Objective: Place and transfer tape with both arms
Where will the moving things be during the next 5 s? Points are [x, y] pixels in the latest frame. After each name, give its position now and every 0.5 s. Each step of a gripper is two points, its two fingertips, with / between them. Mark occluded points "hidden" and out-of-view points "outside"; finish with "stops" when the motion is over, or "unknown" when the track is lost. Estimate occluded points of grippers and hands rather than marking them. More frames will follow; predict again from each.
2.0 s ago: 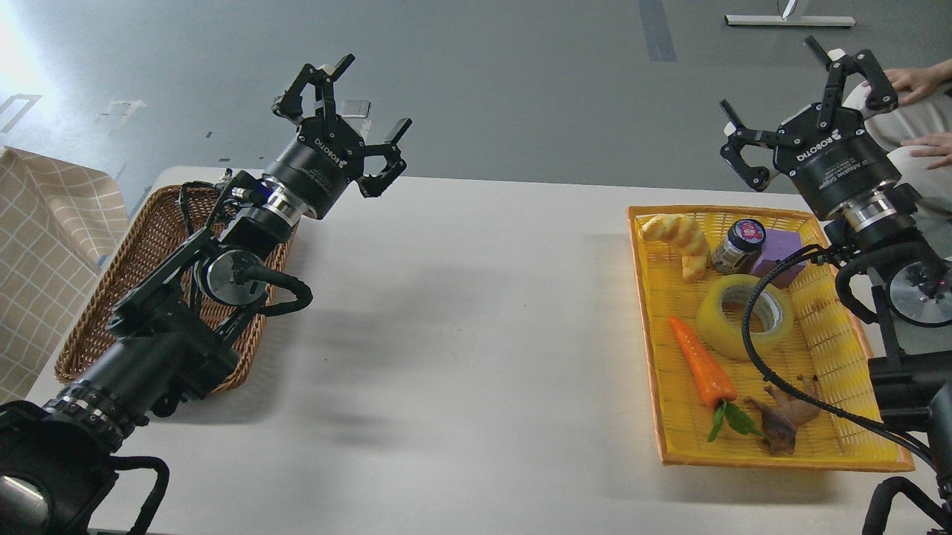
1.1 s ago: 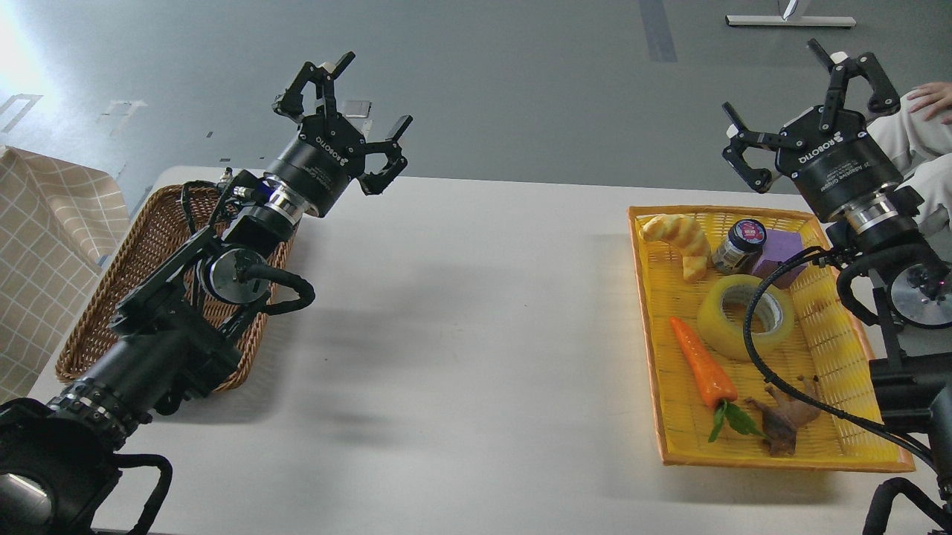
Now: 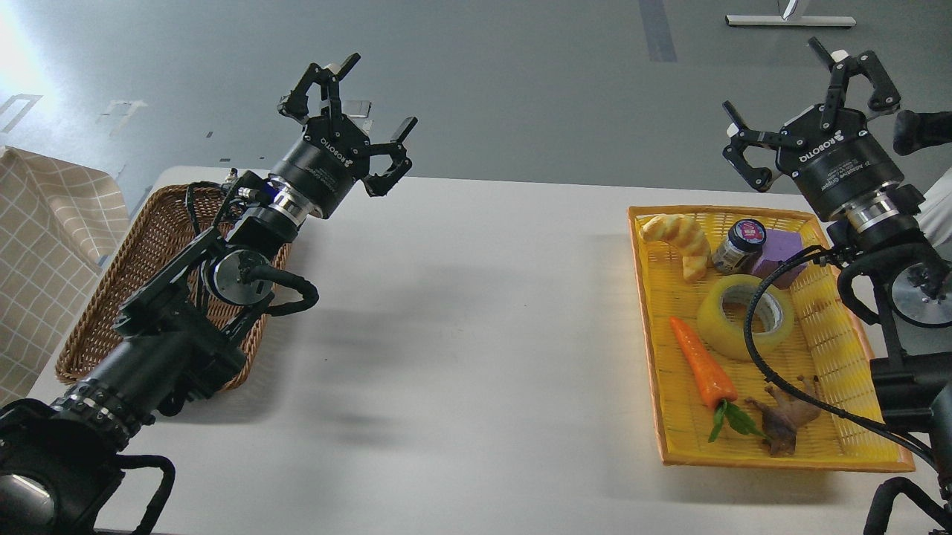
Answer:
robot's right gripper: [814, 40]/[734, 98] [814, 41]/[733, 98] [816, 34]/[734, 92] [812, 37]/[732, 95] [808, 40]/[729, 98] [827, 40]/[749, 101] [860, 45]/[797, 119] [878, 34]/[850, 111] [842, 97]/[875, 143] [808, 205]/[864, 230] [777, 259]/[839, 270]

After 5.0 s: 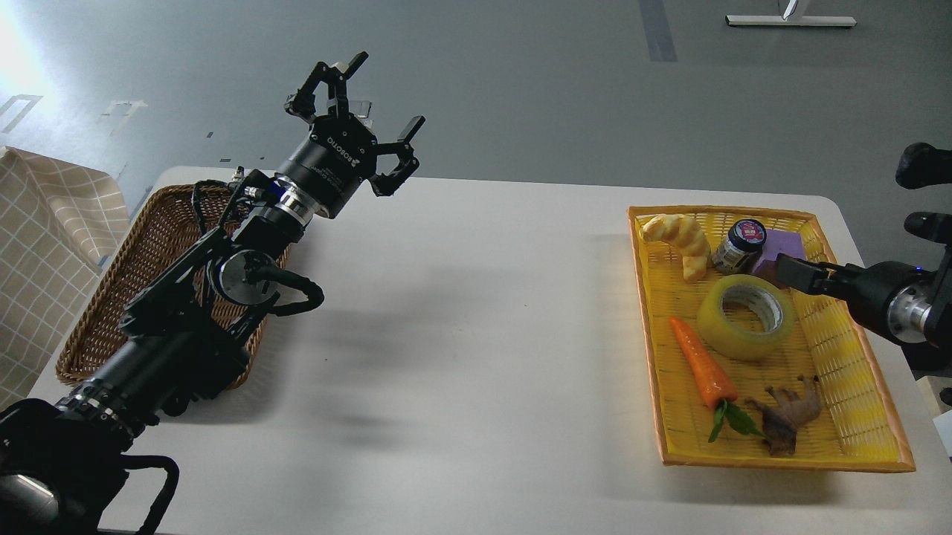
yellow tape roll: [745, 317] [745, 317] [745, 317] [744, 312] [742, 289] [736, 209] [689, 158] [590, 186] [519, 246] [491, 288] [488, 303]
robot's right gripper: [779, 257]/[841, 268] [759, 306]/[820, 310] [754, 311]/[798, 315] [767, 312]/[781, 314] [769, 293]/[769, 293] [769, 204]/[769, 204] [725, 148]/[725, 148] [618, 176]/[618, 176] [539, 231]/[539, 231] [513, 274]/[513, 274] [510, 288]/[510, 288]

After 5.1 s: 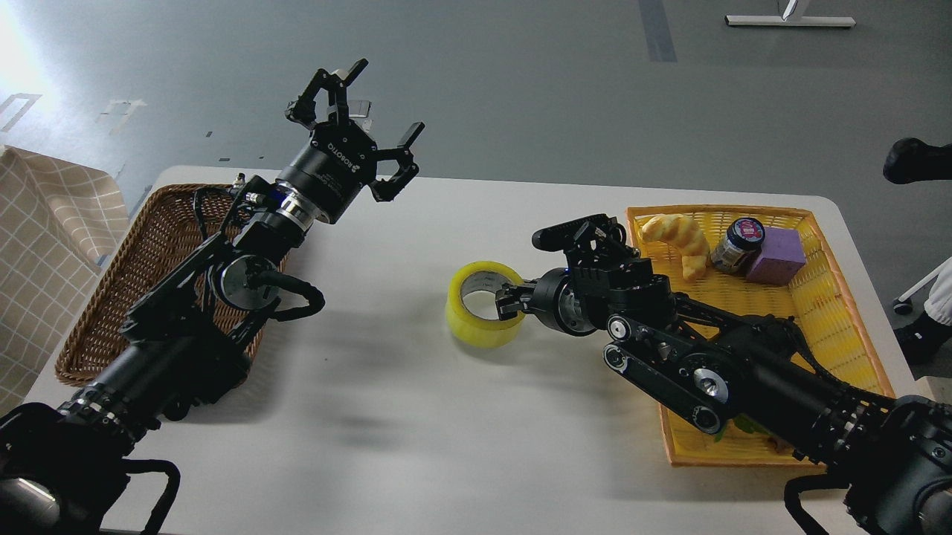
robot's left gripper: [362, 64]/[415, 121] [362, 65]/[415, 121] [361, 64]/[414, 121] [361, 65]/[414, 122] [361, 65]/[414, 122] [356, 59]/[410, 116] [354, 55]/[408, 112] [349, 53]/[404, 110] [345, 54]/[396, 113] [358, 53]/[403, 114] [390, 15]/[419, 80]
robot's right gripper: [509, 291]/[509, 291] [509, 300]/[509, 300] [502, 306]/[516, 301] [485, 314]/[536, 299] [480, 264]/[534, 263] [583, 145]/[617, 184] outside/[700, 71] outside/[691, 55] [782, 27]/[700, 83] [789, 28]/[709, 86] [781, 23]/[700, 82]

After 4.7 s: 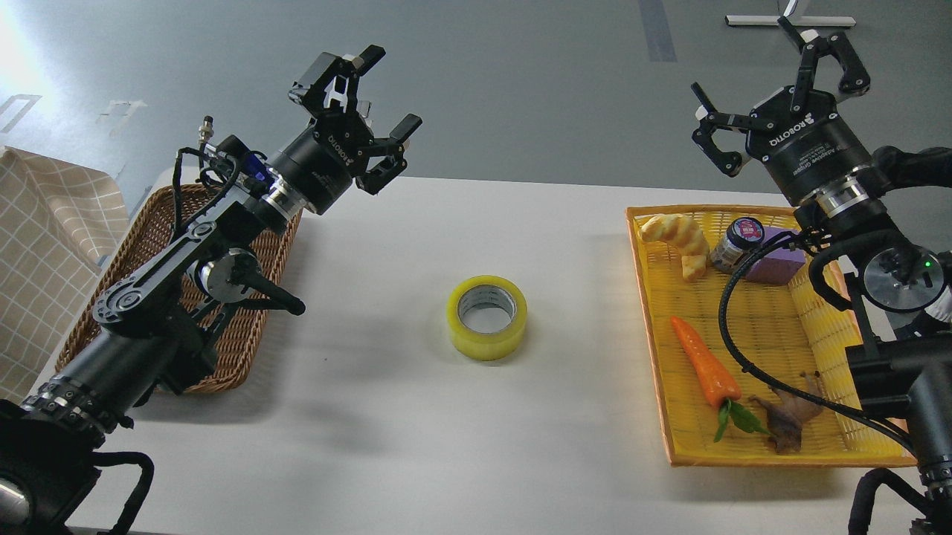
robot's left gripper: [377, 48]/[413, 112] [406, 9]/[420, 66] [430, 57]/[408, 77] [461, 169]/[419, 147] [453, 228]/[410, 202] [451, 256]/[407, 222] [470, 253]/[425, 216] [484, 292]/[443, 254] [490, 293]/[456, 263] [481, 305]/[447, 276] [481, 304]/[456, 283]
robot's right gripper: [783, 20]/[702, 79] [778, 31]/[698, 89] [775, 47]/[696, 104] [776, 48]/[697, 104] [776, 69]/[700, 123] [781, 83]/[706, 134] [780, 88]/[706, 139] [780, 98]/[706, 148] stops

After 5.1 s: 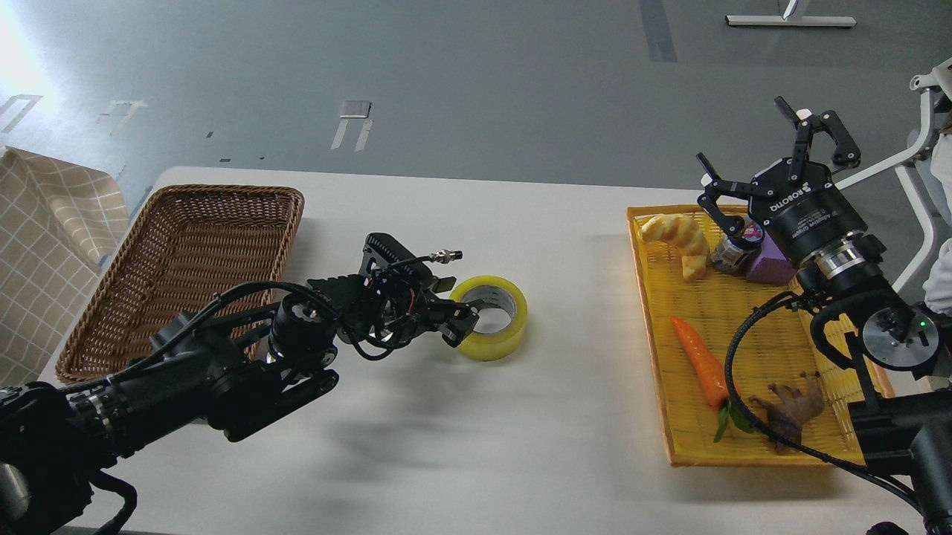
yellow tape roll: [488, 318] [475, 315] [466, 200] [383, 155] [266, 214] [178, 264] [190, 277] [195, 290] stops
robot's left gripper: [479, 305]/[457, 287] [459, 292]/[459, 292] [449, 177]/[449, 177] [360, 126]/[360, 126] [234, 181]/[234, 181] [152, 235]/[152, 235] [161, 256]/[161, 256] [170, 263]/[170, 263] [180, 279]/[154, 270] [184, 268]/[132, 255] [136, 23]/[112, 60]

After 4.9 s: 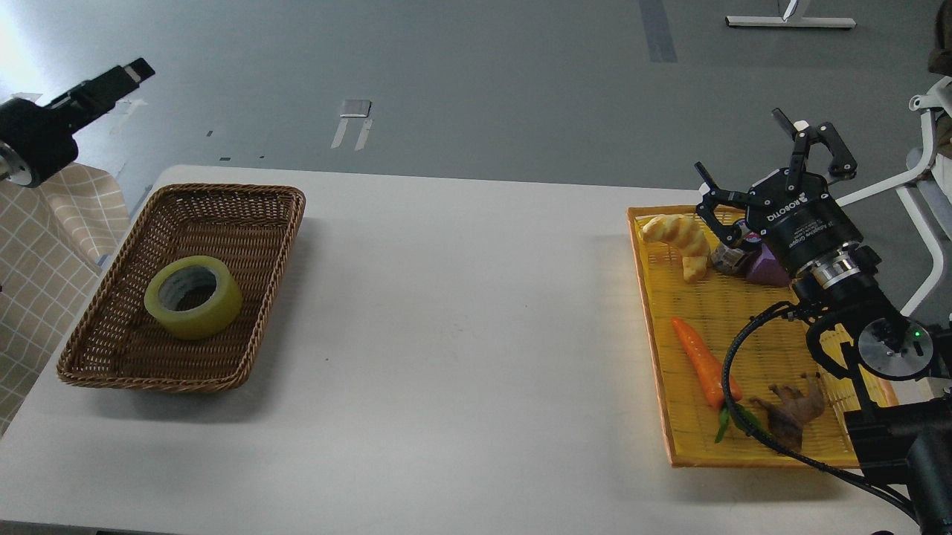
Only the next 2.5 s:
robot's left gripper: [145, 76]/[108, 99] outside outside outside/[387, 8] outside/[398, 30] outside/[396, 36]
robot's right gripper: [777, 112]/[705, 160] [784, 84]/[708, 134] [802, 22]/[722, 81] [779, 17]/[705, 80] [769, 15]/[697, 78] [758, 21]/[687, 82]

